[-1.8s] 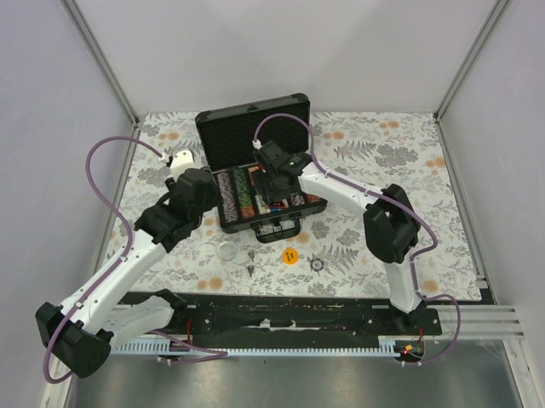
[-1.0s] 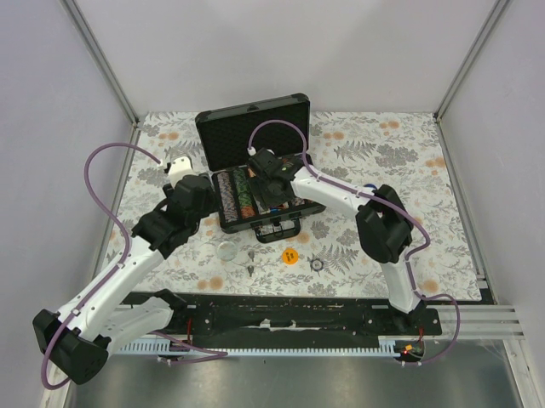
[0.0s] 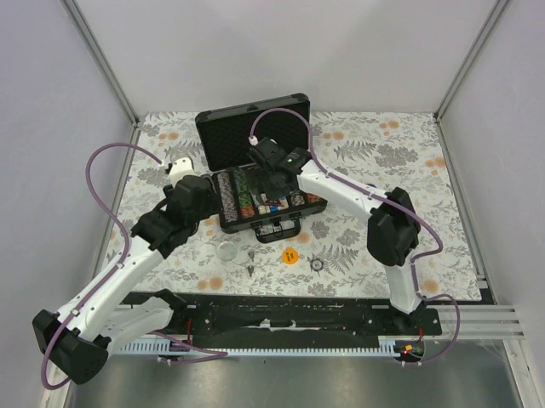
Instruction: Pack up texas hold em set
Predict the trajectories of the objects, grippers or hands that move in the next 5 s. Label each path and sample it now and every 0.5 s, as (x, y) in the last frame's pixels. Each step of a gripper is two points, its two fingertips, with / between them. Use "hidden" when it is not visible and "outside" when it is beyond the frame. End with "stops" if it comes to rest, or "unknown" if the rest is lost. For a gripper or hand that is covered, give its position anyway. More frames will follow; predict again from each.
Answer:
clear dealer button: (227, 251) (227, 251) (227, 251) (227, 251) (227, 251) (227, 251) hidden hidden hidden hidden (265, 171)
robot's left gripper: (193, 204)/(215, 197) (205, 235)/(231, 228) (214, 249)/(238, 242) (215, 252)/(238, 245) (216, 252)/(238, 246) (218, 252)/(236, 248) (221, 240)/(240, 235) (246, 195)/(264, 190) (257, 173)/(275, 169) stops
robot's right gripper: (261, 202)/(287, 192) (286, 216)/(314, 208) (297, 227)/(325, 220) (300, 232)/(328, 226) (299, 231)/(326, 226) (300, 232)/(327, 227) (300, 231)/(328, 226) (305, 227)/(334, 224) (312, 227)/(340, 225) (314, 230)/(343, 227) (315, 230)/(344, 228)

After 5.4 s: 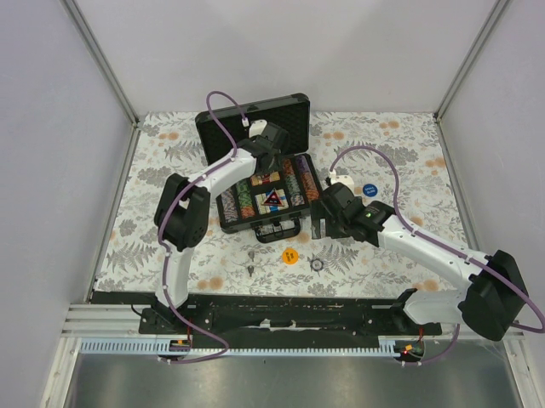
orange big blind button: (290, 256) (290, 256) (290, 256) (290, 256) (290, 256) (290, 256) (292, 254) (290, 242) hidden hidden (265, 170)
robot's left gripper: (253, 172)/(273, 167) (235, 174)/(259, 168) (204, 208)/(228, 201) (198, 224)/(222, 218) (199, 227)/(223, 221) stops
robot's right gripper: (315, 231)/(344, 228) (297, 251)/(323, 243) (283, 262)/(305, 252) (283, 261)/(303, 253) (282, 260)/(300, 252) (283, 258)/(297, 252) (285, 257)/(300, 251) (282, 245)/(297, 239) (276, 202)/(292, 197) (261, 175)/(275, 170) (258, 170)/(273, 164)

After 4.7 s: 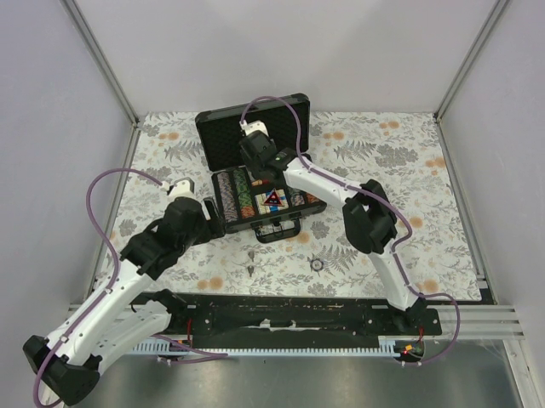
blue small blind button: hidden hidden hidden hidden (370, 190) (370, 190) (370, 190) (369, 190) (365, 185) (340, 180) (290, 192)
robot's right gripper: (257, 171)/(272, 166) (258, 170)/(273, 164) (254, 166)/(275, 158) (304, 164)/(331, 161) (360, 185)/(385, 192) (361, 194)/(384, 203) (362, 187)/(381, 194) (364, 187)/(378, 193) (362, 182)/(375, 188) (337, 177)/(350, 182) (283, 189)/(297, 189)

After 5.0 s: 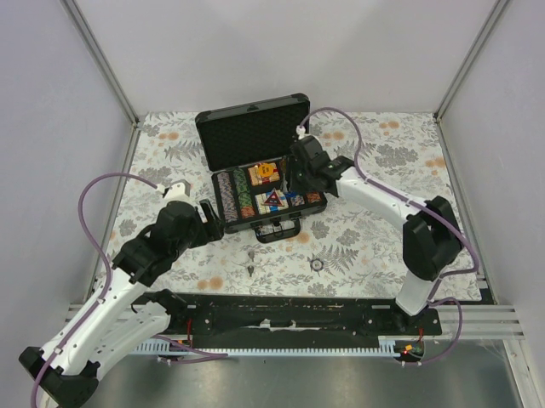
blue small blind button: (290, 192) hidden (272, 201) stops
grey and white poker chip: (317, 264) (317, 264) (317, 264) (317, 264) (317, 264) (317, 264) (317, 264) (317, 264) (317, 265) (315, 266) (308, 255)
robot's left gripper: (200, 229)/(223, 223) (200, 229)/(223, 223) (199, 230)/(222, 224) (200, 230)/(223, 224) (207, 240)/(229, 235) (208, 239)/(230, 234) (209, 238)/(231, 233) (209, 238)/(232, 233) (210, 238)/(232, 233) (219, 239)/(240, 235) (244, 238)/(260, 235)
robot's right gripper: (284, 189)/(298, 189) (264, 199)/(279, 195) (265, 199)/(282, 194) (271, 200)/(293, 194) (303, 234)/(327, 226) (305, 255)/(327, 248) (306, 261)/(323, 256) (307, 265)/(324, 259) (311, 266)/(322, 262) (310, 266)/(321, 263) (306, 249)/(318, 248)

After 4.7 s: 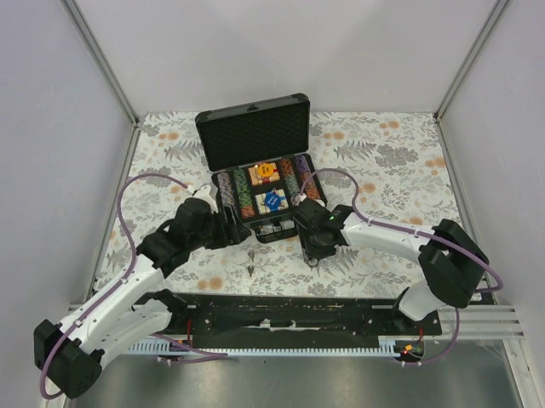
grey and white poker chip: (313, 261) (304, 249) (294, 238) (292, 239) (289, 240) (286, 240) hidden hidden hidden hidden hidden
robot's left gripper: (230, 236)/(250, 232) (252, 240)/(267, 239) (276, 244)/(289, 248) (278, 238)/(289, 241) (282, 238)/(289, 239) (286, 238)/(286, 238) (296, 222)/(296, 222) (307, 209)/(307, 209) (304, 215)/(304, 215) (303, 209)/(303, 209) (300, 202)/(300, 202)
robot's right gripper: (307, 259)/(318, 257) (303, 241)/(315, 242) (289, 234)/(300, 237) (285, 233)/(295, 238) (284, 236)/(294, 240) (283, 235)/(294, 240) (313, 226)/(335, 231) (332, 227)/(356, 232) stops

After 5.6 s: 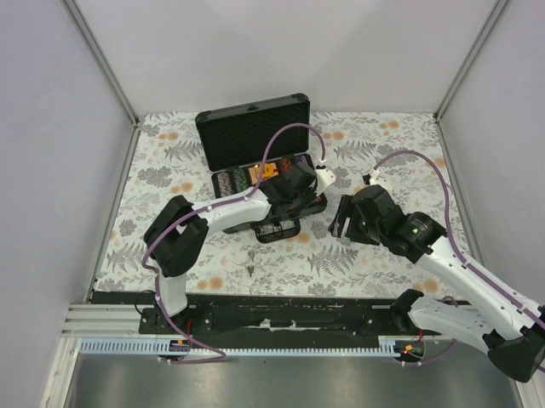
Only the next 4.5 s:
robot's left gripper: (301, 199)/(303, 200) (296, 196)/(300, 201) (279, 190)/(289, 197) (239, 223)/(262, 226) (236, 256)/(253, 255) (247, 254)/(258, 254) (254, 250)/(254, 250) (261, 212)/(261, 212) (255, 176)/(255, 176) (259, 180)/(259, 180)

